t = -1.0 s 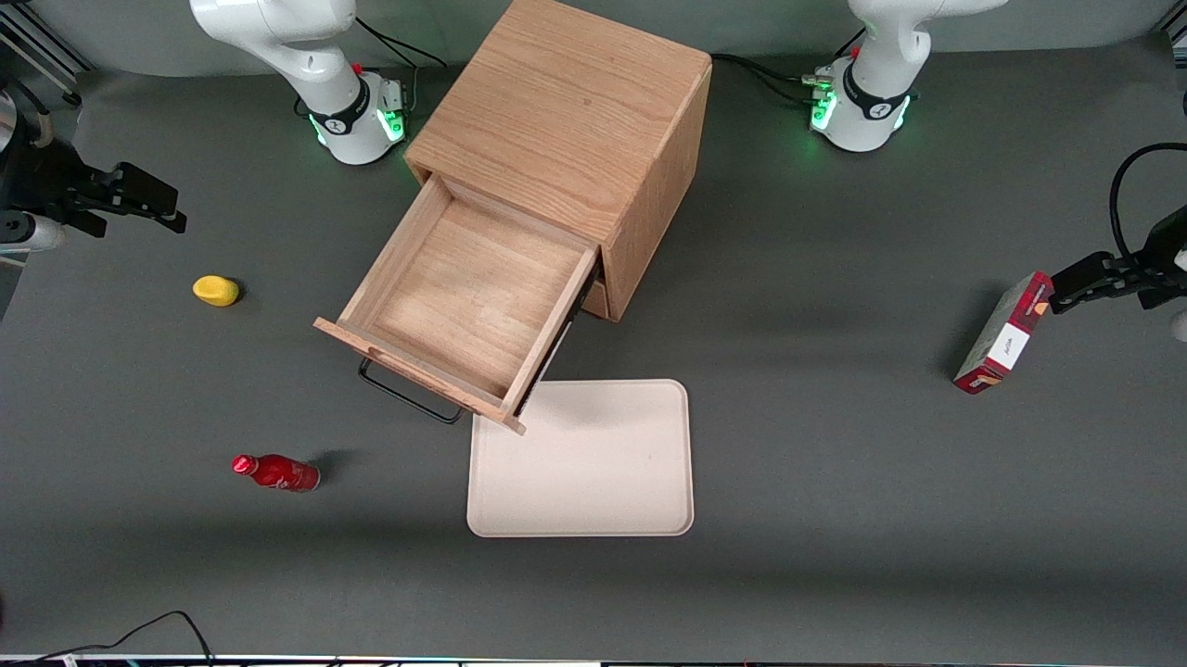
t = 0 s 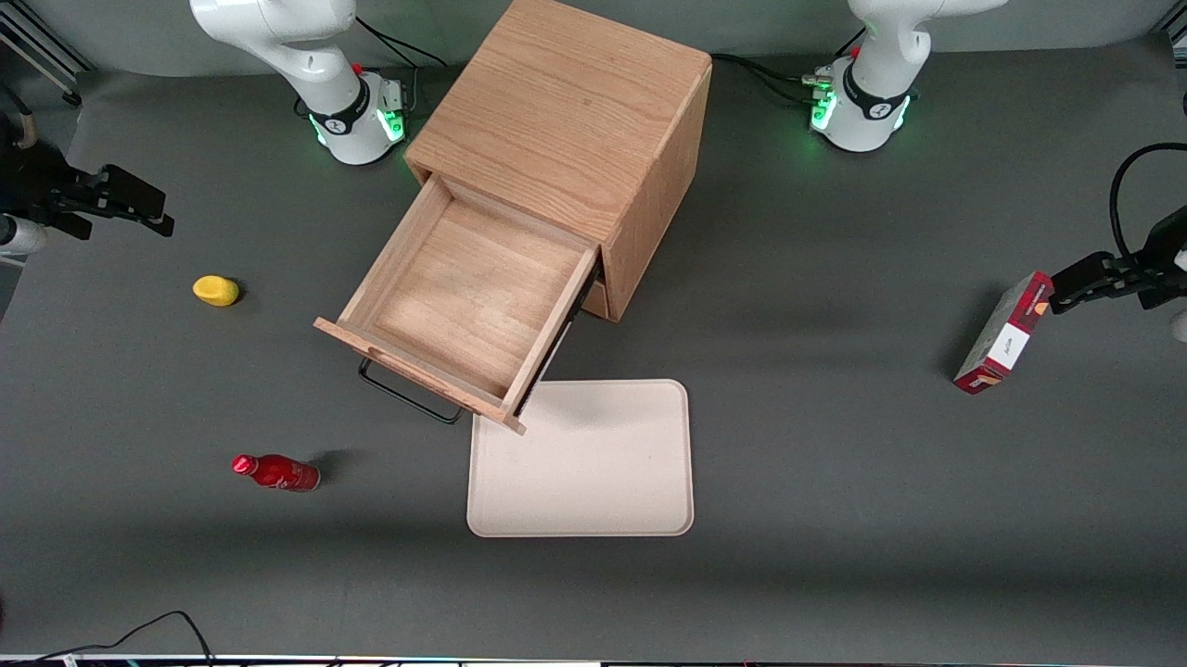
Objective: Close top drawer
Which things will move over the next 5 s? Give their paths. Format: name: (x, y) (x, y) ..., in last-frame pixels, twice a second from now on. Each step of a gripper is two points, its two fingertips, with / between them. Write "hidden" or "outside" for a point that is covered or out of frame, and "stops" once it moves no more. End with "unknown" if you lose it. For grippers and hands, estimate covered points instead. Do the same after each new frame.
gripper: (95, 234)/(170, 231) (87, 245)/(163, 242) (99, 284)/(177, 274) (193, 338)/(268, 325) (228, 332)/(302, 303) (254, 367)/(308, 308) (261, 386)/(311, 323) (294, 415)/(337, 359) (339, 427)/(377, 377) (361, 431)/(398, 387) (372, 431)/(408, 389)

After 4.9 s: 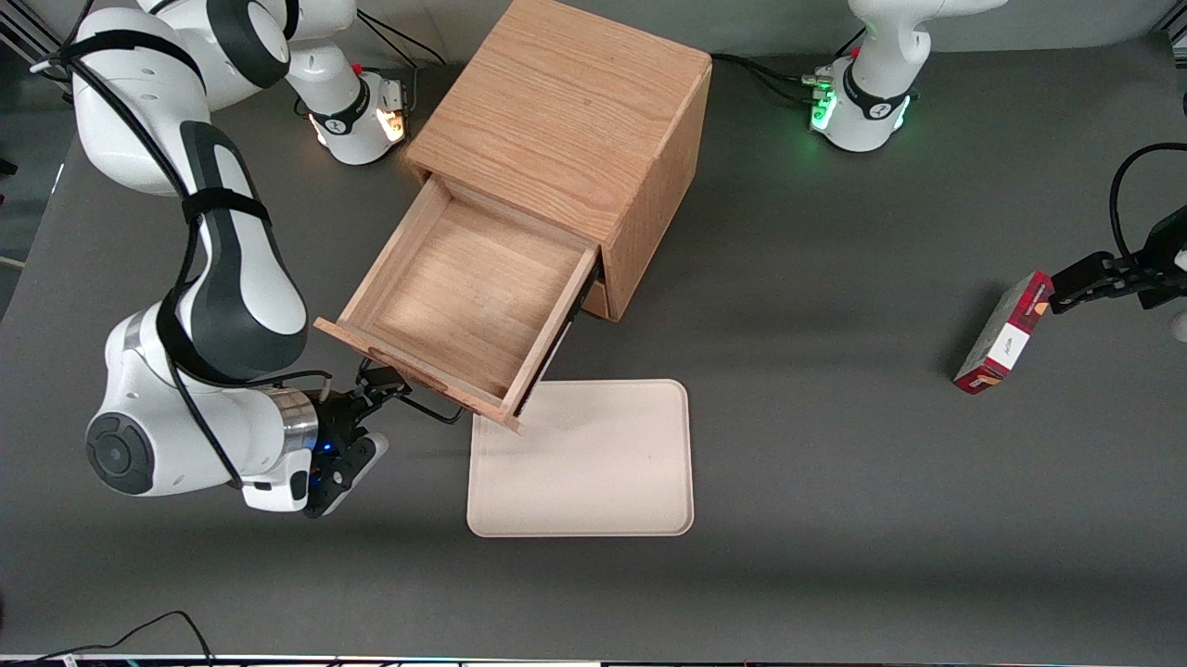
wooden top drawer: (469, 298) (469, 298) (474, 289) (484, 271) (497, 250) (511, 228) (522, 207) (533, 188) (543, 172) (549, 164) (551, 161)
gripper: (369, 431)/(406, 389) (376, 432)/(413, 392) (387, 423)/(423, 384) (395, 397)/(431, 359) (402, 369)/(439, 333) (419, 337)/(457, 300) (442, 312)/(481, 276) (451, 294)/(490, 261) (460, 279)/(498, 246) (467, 263)/(505, 229) (461, 269)/(501, 230)

